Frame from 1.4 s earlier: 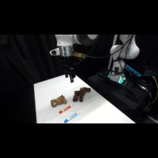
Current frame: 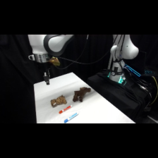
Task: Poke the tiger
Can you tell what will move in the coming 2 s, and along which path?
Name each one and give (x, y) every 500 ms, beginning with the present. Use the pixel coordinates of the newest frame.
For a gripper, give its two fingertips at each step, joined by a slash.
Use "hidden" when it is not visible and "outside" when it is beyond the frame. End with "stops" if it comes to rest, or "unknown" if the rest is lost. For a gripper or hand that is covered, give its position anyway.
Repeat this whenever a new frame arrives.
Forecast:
black robot gripper: (48, 84)/(49, 79) (53, 92)/(53, 86) (58, 99)/(57, 93) (58, 97)/(57, 91) (57, 95)/(56, 89)

